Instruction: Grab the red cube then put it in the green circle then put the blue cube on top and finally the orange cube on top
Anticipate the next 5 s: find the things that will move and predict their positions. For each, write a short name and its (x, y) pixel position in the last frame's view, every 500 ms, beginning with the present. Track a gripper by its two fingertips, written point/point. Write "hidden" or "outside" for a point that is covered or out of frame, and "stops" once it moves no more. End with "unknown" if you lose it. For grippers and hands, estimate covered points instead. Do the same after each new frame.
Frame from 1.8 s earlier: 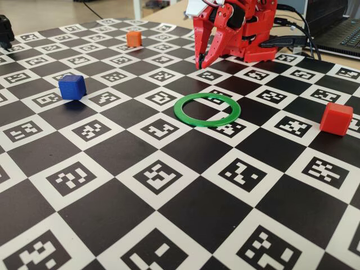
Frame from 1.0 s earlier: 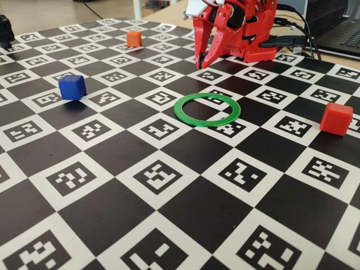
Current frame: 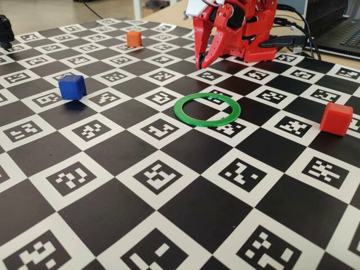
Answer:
red robot gripper: (198, 69)/(203, 68) (198, 69)/(203, 68) (199, 69)/(203, 68) (206, 42)/(209, 41) outside outside outside (317, 14)/(324, 15) (316, 53)/(344, 49) (316, 87)/(359, 84) (308, 106)/(359, 117)

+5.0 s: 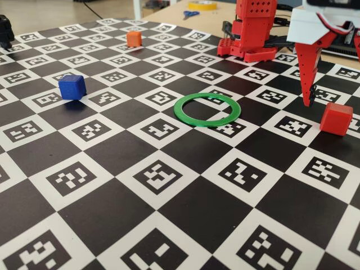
red cube: (336, 119) (336, 119) (328, 115) (319, 109) (310, 68) (248, 26) (223, 26) (217, 50) (211, 78) (211, 94) (214, 99)
red robot gripper: (308, 106)/(359, 117) (303, 118)/(359, 132) (303, 116)/(345, 129) (302, 111)/(333, 124) (298, 73)/(326, 85) (249, 32)/(245, 41) (229, 32)/(214, 39) (223, 55)/(205, 63) (218, 82)/(198, 92) (218, 97)/(198, 107) (222, 102)/(202, 113)

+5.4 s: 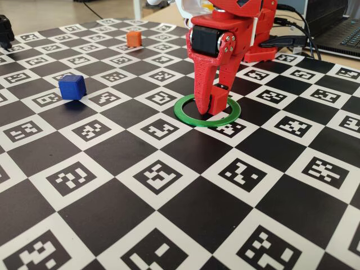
red robot gripper: (222, 103)/(202, 114) (222, 103)/(191, 118) (219, 94)/(183, 110) (215, 78)/(179, 91) (200, 58)/(157, 63) (185, 38)/(134, 36) (169, 38)/(111, 36) (132, 49)/(70, 46) (115, 63)/(58, 59) (105, 76)/(52, 72) (94, 90)/(47, 86)

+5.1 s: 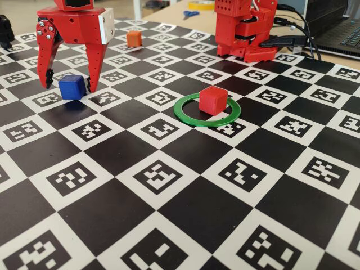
blue cube: (73, 87) (73, 87) (73, 86) (79, 78) (102, 50) (133, 29) (162, 33) (191, 43) (211, 55) (217, 69) (219, 76)
red robot gripper: (92, 92)/(46, 89) (91, 95)/(50, 92) (89, 94)/(59, 91) (96, 86)/(68, 84) (119, 57)/(89, 59) (148, 36)/(117, 40) (175, 40)/(145, 45) (202, 50)/(173, 56) (220, 60)/(193, 68) (224, 73)/(199, 83) (226, 80)/(202, 90)

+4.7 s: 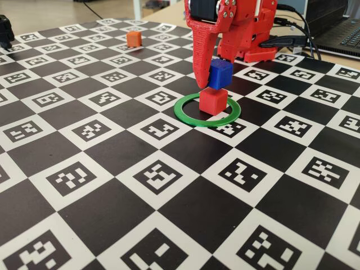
red robot gripper: (226, 78)/(202, 88) (226, 81)/(202, 92) (226, 81)/(197, 92) (226, 76)/(186, 86) (227, 67)/(179, 78) (211, 40)/(155, 42) (169, 15)/(107, 8) (149, 8)/(96, 2) (144, 11)/(98, 5) (149, 19)/(106, 13) (154, 26)/(114, 21)

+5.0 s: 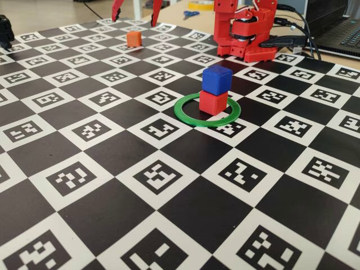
orange cube: (134, 39) (134, 39) (134, 39) (134, 39) (134, 39) (134, 39) (140, 34) (139, 21) (135, 6) hidden hidden
red robot gripper: (154, 26)/(114, 21) (153, 35)/(116, 31) (152, 43)/(118, 41) (149, 43)/(120, 42) (145, 44)/(123, 42) (143, 44)/(125, 43) (149, 38)/(130, 39) (149, 24)/(130, 26) (146, 8)/(125, 8) outside outside

